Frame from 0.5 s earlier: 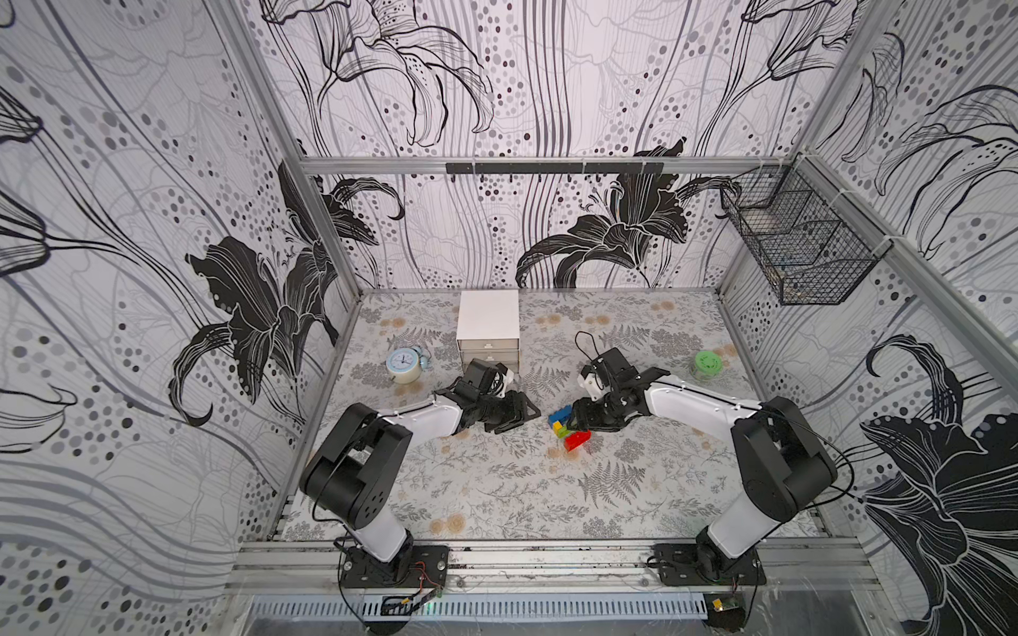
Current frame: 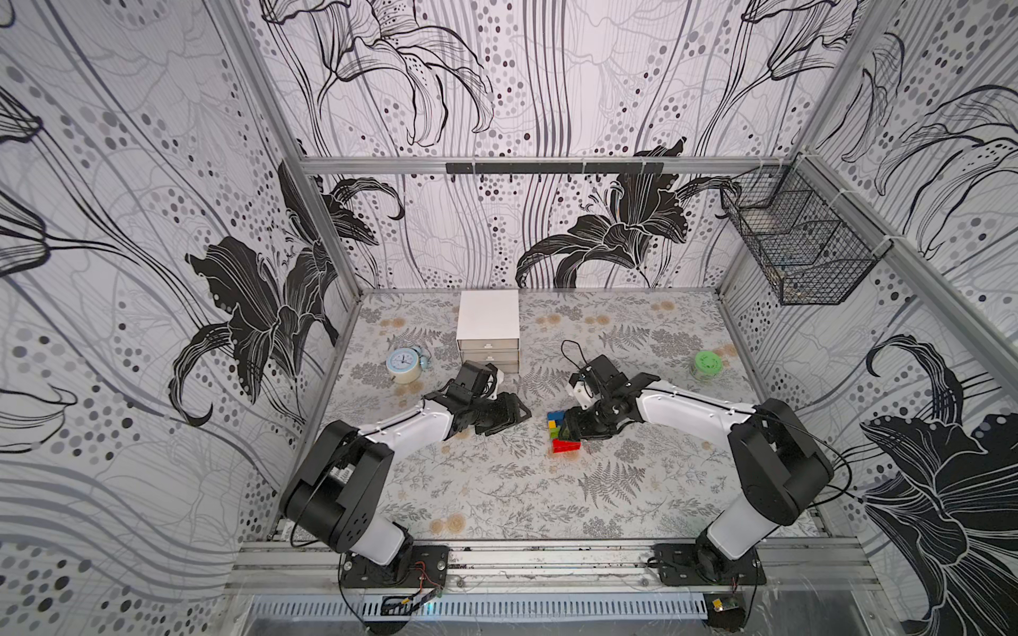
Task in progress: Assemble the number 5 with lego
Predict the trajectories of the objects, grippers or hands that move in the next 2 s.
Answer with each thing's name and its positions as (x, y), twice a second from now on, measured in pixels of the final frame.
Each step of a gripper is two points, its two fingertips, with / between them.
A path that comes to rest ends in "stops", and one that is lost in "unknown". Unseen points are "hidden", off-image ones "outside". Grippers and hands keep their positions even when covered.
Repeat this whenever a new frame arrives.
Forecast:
robot's left gripper: (511, 422)/(530, 414) (466, 397)/(502, 386) (365, 374)/(406, 359) (379, 394)/(417, 383) (380, 377)/(418, 367)
robot's right gripper: (560, 437)/(579, 436) (575, 405)/(610, 401) (653, 382)/(696, 384) (653, 390)/(693, 390) (649, 382)/(687, 381)

